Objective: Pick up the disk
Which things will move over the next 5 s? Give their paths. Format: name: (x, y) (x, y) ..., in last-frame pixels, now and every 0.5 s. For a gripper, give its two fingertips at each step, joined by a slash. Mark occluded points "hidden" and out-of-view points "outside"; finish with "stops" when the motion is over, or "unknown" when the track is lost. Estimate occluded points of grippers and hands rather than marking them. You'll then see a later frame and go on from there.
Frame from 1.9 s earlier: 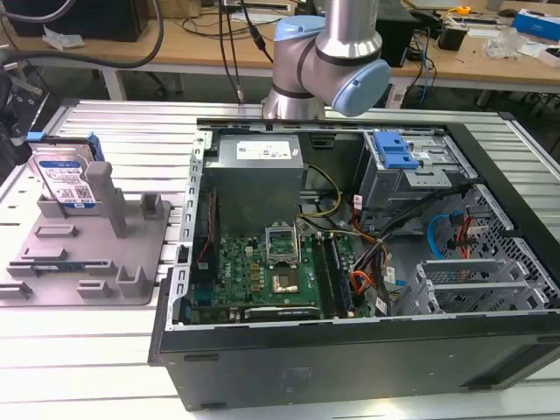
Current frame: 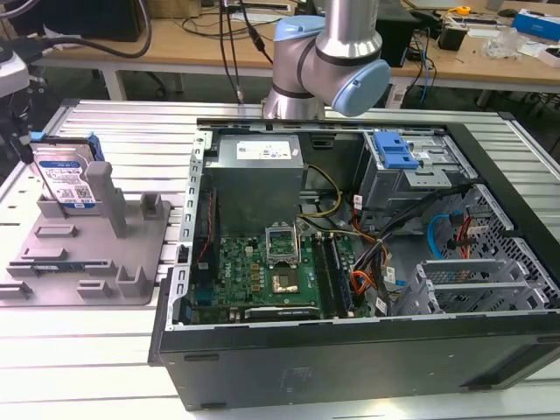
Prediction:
black two-finger gripper: (29, 162)/(0, 154) (36, 160)/(0, 160) (40, 159)/(0, 165) (41, 159)/(0, 170) (41, 159)/(0, 174) (41, 159)/(0, 179) (38, 158)/(3, 182) (35, 157)/(6, 184) (34, 157)/(8, 185) (35, 156)/(10, 183) (39, 146)/(17, 171)

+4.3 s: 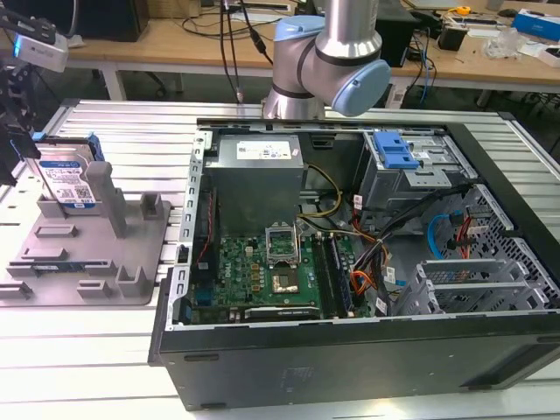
black two-finger gripper: (34, 157)/(9, 185) (36, 154)/(12, 179) (45, 137)/(24, 161) (51, 127)/(31, 148) (53, 118)/(33, 137) (47, 120)/(27, 140) (41, 122)/(21, 142) (37, 125)/(19, 145) (38, 128)/(24, 148) (40, 129)/(26, 149) (42, 131)/(27, 151)

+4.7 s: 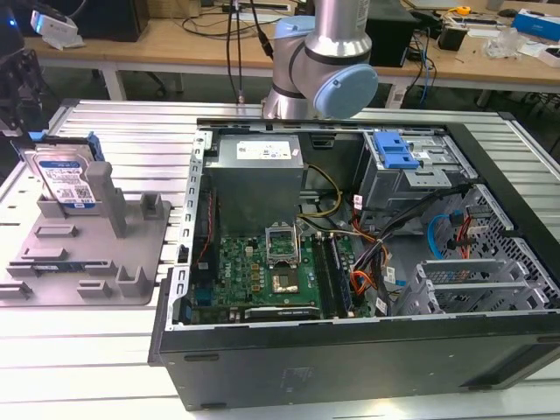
black two-finger gripper: (40, 129)/(26, 150) (42, 132)/(28, 152) (44, 134)/(29, 154) (45, 137)/(30, 156) (46, 140)/(31, 159) (47, 142)/(32, 161) (48, 144)/(34, 164) stops

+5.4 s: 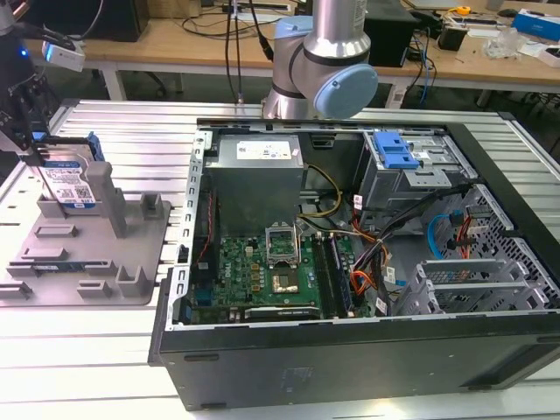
hard disk in blue caddy: (66, 176) (66, 176) (66, 177) (66, 177) (66, 177) (65, 173) (61, 163) (52, 145) (39, 118) (27, 91) (20, 76)
black two-finger gripper: (49, 147)/(36, 166) (47, 150)/(37, 166) (45, 154)/(39, 165) (45, 154)/(39, 165) (45, 154)/(39, 165) (43, 150)/(37, 161) (37, 139)/(30, 150) (25, 119)/(18, 130) (7, 88)/(0, 98) outside outside

